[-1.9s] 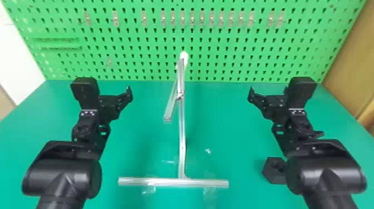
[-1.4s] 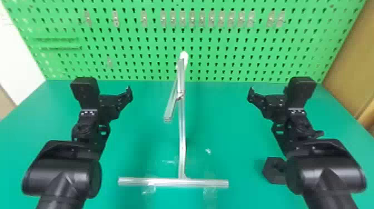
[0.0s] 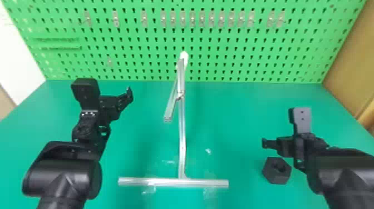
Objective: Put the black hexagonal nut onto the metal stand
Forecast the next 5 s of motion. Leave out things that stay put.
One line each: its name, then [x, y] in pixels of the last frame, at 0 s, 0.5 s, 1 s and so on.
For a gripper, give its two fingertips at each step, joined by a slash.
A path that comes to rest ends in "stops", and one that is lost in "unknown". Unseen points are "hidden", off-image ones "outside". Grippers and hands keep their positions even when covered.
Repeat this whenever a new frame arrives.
black hexagonal nut: [276, 170] [276, 170] [276, 170] [276, 170] [276, 170] [276, 171] [275, 171] [275, 164] [273, 138] [272, 105] [262, 71]
robot's right gripper: [264, 140]/[292, 139] [271, 153]/[300, 151] [276, 162]/[303, 159] [276, 163]/[301, 161] [277, 164]/[298, 162] [277, 167]/[293, 166] [280, 168]/[287, 168] [281, 165]/[288, 164] [278, 138]/[284, 136] [276, 102]/[283, 100] [266, 67]/[272, 64]

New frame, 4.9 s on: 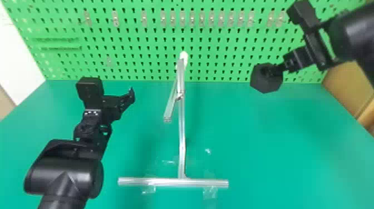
black hexagonal nut: [266, 78] [249, 62] [232, 49] [215, 38] [205, 38] [196, 40] [189, 44] [186, 47] [184, 51] [183, 53] [181, 55]
robot's right gripper: [270, 74]/[276, 72] [256, 48]/[261, 45] [232, 37]/[237, 34] [218, 32]/[222, 29] [207, 33]/[212, 30] [198, 35]/[203, 32] [192, 38]/[197, 35] [189, 42]/[194, 39] [187, 45]/[192, 42] [185, 47]/[190, 44] [184, 51]/[189, 47]

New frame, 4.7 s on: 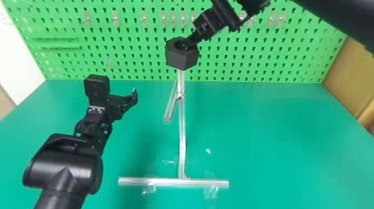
black hexagonal nut: [182, 54] [181, 56] [180, 59] [182, 73] [183, 86] stops
robot's left gripper: [104, 86]/[134, 90] [104, 86]/[133, 91] [104, 87]/[133, 91] [104, 87]/[134, 91] [104, 86]/[134, 91] [103, 86]/[133, 90] [98, 85]/[128, 89] [89, 86]/[120, 88] [89, 85]/[121, 86] [90, 85]/[121, 86] [93, 87]/[124, 87]
robot's right gripper: [185, 48]/[190, 45] [184, 52]/[188, 49] [183, 54]/[188, 51] [180, 57]/[191, 51] [179, 55]/[191, 48] [180, 32]/[199, 28] [200, 10]/[219, 13] [230, 38]/[249, 44] [246, 63]/[270, 67] [254, 73]/[284, 75] [251, 81]/[281, 82]

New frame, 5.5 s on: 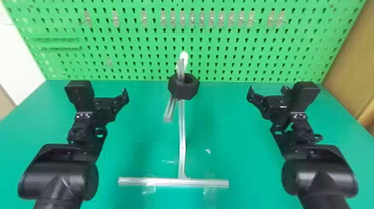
robot's left gripper: [94, 90]/[124, 89] [95, 89]/[126, 89] [96, 89]/[126, 89] [97, 87]/[127, 87] [101, 84]/[131, 84] [101, 83]/[131, 83] [102, 84]/[132, 84] [102, 87]/[132, 87] stops
robot's right gripper: [251, 86]/[281, 87] [249, 89]/[279, 89] [251, 91]/[280, 91] [253, 94]/[282, 95] [253, 99]/[282, 99] [253, 100]/[282, 100] [252, 99]/[282, 100] [253, 95]/[283, 95] [254, 93]/[284, 93] stops

